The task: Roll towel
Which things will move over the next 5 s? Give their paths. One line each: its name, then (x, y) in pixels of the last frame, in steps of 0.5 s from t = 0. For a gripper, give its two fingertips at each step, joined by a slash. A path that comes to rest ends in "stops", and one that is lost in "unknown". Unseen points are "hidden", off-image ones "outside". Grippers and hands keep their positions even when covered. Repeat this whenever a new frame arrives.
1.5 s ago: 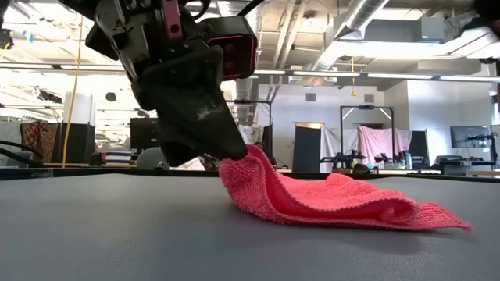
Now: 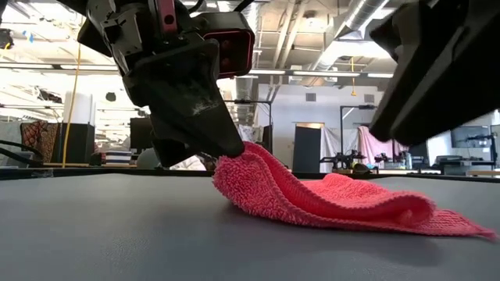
pink towel: (328, 200) (328, 195) (328, 191) (328, 188) (328, 189) (351, 197) (382, 209) (393, 214) (388, 209) (382, 180) (379, 176)
robot's left gripper: (240, 155)/(240, 155) (239, 154)/(239, 154) (247, 142)/(247, 142) (245, 143)/(245, 143) (244, 143)/(244, 143) (230, 150)/(230, 150) (245, 132)/(245, 132) (243, 132)/(243, 132) (239, 131)/(239, 131) (234, 137)/(234, 137) (255, 133)/(255, 133)
robot's right gripper: (407, 138)/(384, 135) (408, 181)/(389, 174) (412, 227)/(396, 214) (429, 232)/(411, 217) (414, 226)/(413, 225) outside/(498, 232) outside outside outside (463, 122)/(462, 125) outside

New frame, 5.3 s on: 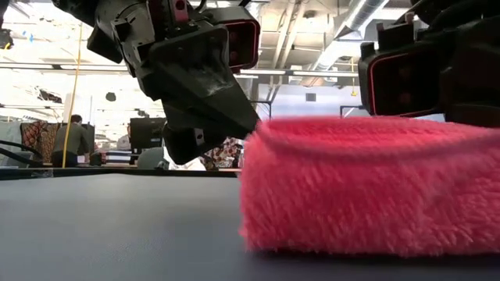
pink towel: (379, 186) (378, 181) (380, 175) (379, 179) (378, 183) (378, 186) (377, 187) (378, 189) stops
robot's left gripper: (259, 132)/(259, 132) (274, 82)/(274, 82) (243, 58)/(243, 58) (267, 31)/(267, 31) (269, 16)/(269, 16) (229, 56)/outside (279, 112)/(261, 72) (268, 117)/(243, 99) (308, 27)/outside (233, 5)/outside (311, 226)/outside
robot's right gripper: outside outside outside (484, 234)/(485, 237) (485, 238)/(486, 241) (483, 232)/(487, 249) (459, 233)/(463, 248) outside (489, 252)/(494, 267) (466, 246)/(470, 261) (462, 242)/(467, 257)

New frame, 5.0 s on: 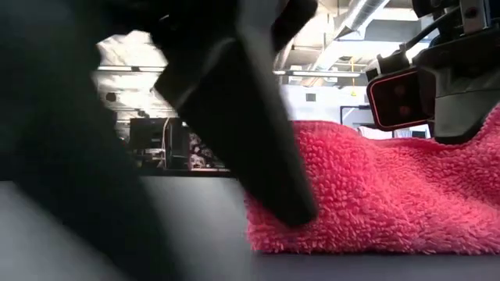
pink towel: (380, 190) (383, 186) (384, 196) (386, 205) (392, 211) (395, 207) (401, 204) (403, 202) stops
robot's left gripper: (311, 226)/outside (330, 147)/(319, 174) (305, 188)/(292, 215) (295, 229)/(284, 254) (289, 234)/(275, 259) (298, 229)/(285, 254) (328, 218)/(315, 242) (326, 222)/(312, 244) (328, 220)/(316, 242) (362, 192)/(375, 202) (364, 195)/(393, 193)
robot's right gripper: (462, 242)/(467, 257) (497, 251)/outside (498, 251)/outside (483, 233)/(487, 249) (467, 215)/(469, 223) (461, 178)/(469, 212) (417, 153)/(424, 186) (435, 121)/(436, 165) (443, 33)/(418, 55) outside/(485, 41) outside

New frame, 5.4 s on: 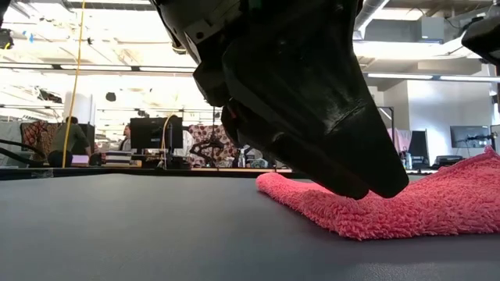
pink towel: (405, 201) (405, 201) (403, 203) (404, 203) (405, 203) (404, 204) (398, 205) (396, 204) (395, 203) (395, 197) (395, 202)
robot's left gripper: (366, 194)/(397, 190) (366, 193)/(398, 188) (367, 192)/(398, 187) (366, 192)/(397, 187) (363, 191)/(392, 188) (363, 192)/(392, 188) (363, 193)/(393, 188) (385, 180)/(422, 170) (303, 220)/(317, 228) (350, 138)/(364, 142) (352, 128)/(364, 130)
robot's right gripper: outside outside/(461, 163) outside/(468, 170) outside/(453, 163) outside/(462, 139) outside outside outside/(491, 211) stops

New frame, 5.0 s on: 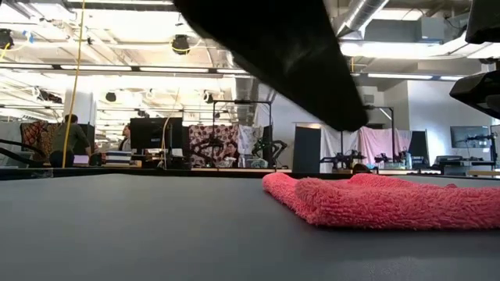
pink towel: (395, 202) (395, 202) (395, 202) (395, 202) (395, 203) (395, 204) (398, 206) (405, 208) (410, 203) (416, 198) (422, 193)
robot's left gripper: (352, 128)/(364, 130) (345, 158)/(360, 157) (329, 216)/(344, 230) (326, 216)/(346, 227) (334, 222)/(335, 222) (333, 233)/(333, 233) (342, 235)/(342, 235) (369, 235)/(369, 235) (388, 228)/(388, 228) (448, 196)/(448, 196) (478, 154)/(478, 154)
robot's right gripper: outside/(492, 214) outside/(491, 214) outside/(490, 214) outside/(490, 214) outside/(490, 214) outside outside outside outside outside outside

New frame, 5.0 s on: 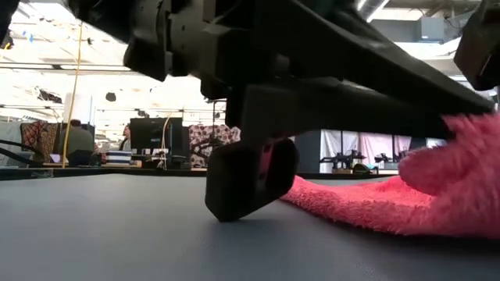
pink towel: (422, 193) (416, 197) (411, 202) (404, 207) (404, 196) (406, 190) stops
robot's left gripper: (478, 154)/(478, 154) (377, 225)/(377, 225) outside outside outside outside outside (270, 97)/(270, 97) outside outside (442, 9)/(442, 9)

